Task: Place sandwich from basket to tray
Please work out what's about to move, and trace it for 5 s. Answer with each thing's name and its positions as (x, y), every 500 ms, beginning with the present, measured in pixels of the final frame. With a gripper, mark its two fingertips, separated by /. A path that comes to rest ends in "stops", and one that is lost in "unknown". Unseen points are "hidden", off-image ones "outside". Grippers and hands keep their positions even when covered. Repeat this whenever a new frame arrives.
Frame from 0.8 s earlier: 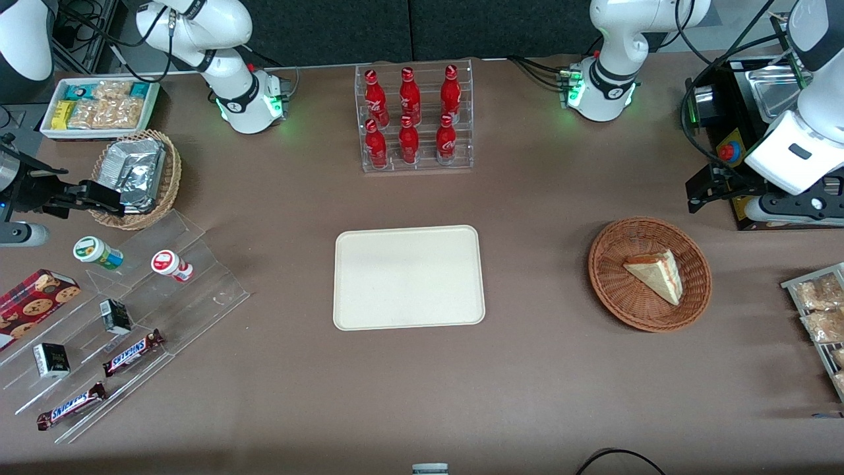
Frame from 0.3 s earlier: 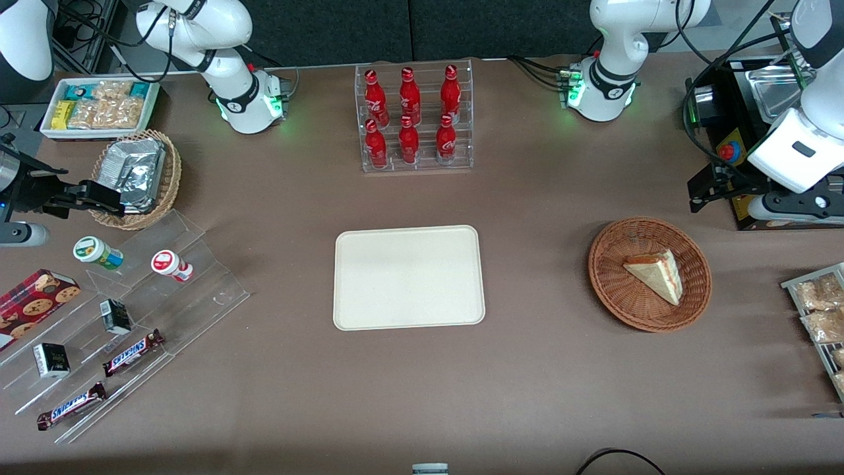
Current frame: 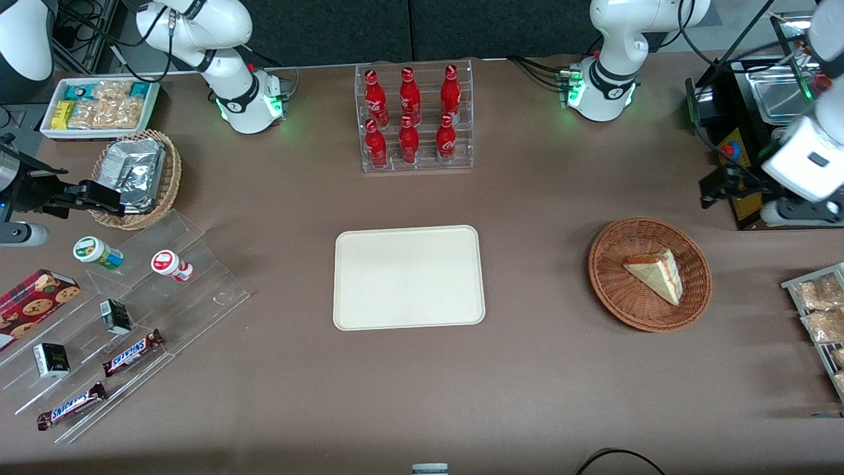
triangular sandwich: (657, 274) (657, 274) (657, 274) (657, 274) (657, 274) (656, 276) (655, 277) (624, 263) (591, 249) (533, 238) (456, 242)
gripper: (706, 204)/(762, 204) (746, 245)/(788, 231) (710, 272)/(733, 244) (675, 289)/(693, 259) (660, 285)/(678, 256) (656, 283)/(674, 255) (651, 278)/(660, 262) (663, 266)/(670, 256) (613, 242)/(619, 237) (527, 215)/(535, 212) (454, 215)/(462, 214)

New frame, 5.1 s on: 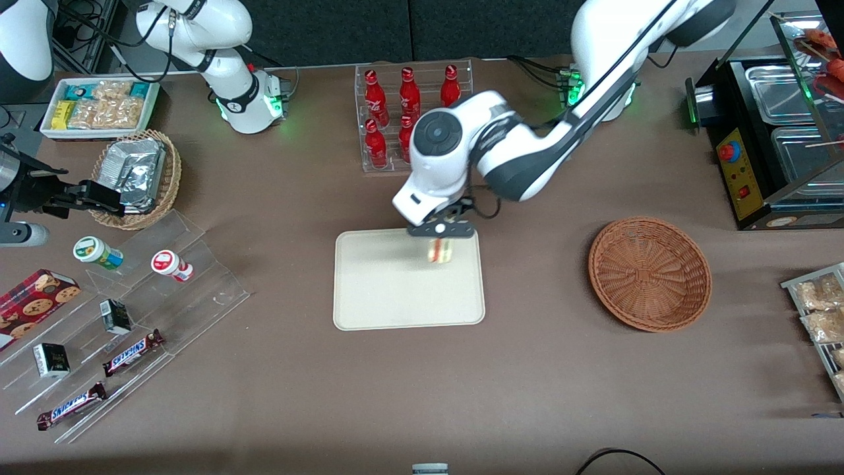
triangular sandwich: (439, 244) (418, 266) (416, 270) stops
gripper: (438, 220)/(446, 220) (415, 247)/(423, 247) (414, 262)/(421, 261) (413, 263)/(420, 262) (404, 264)/(427, 262) (410, 258)/(447, 253) (492, 243)/(537, 235) (594, 224)/(643, 221) (629, 225)/(680, 223) (668, 204)/(720, 200) (692, 176)/(746, 172)

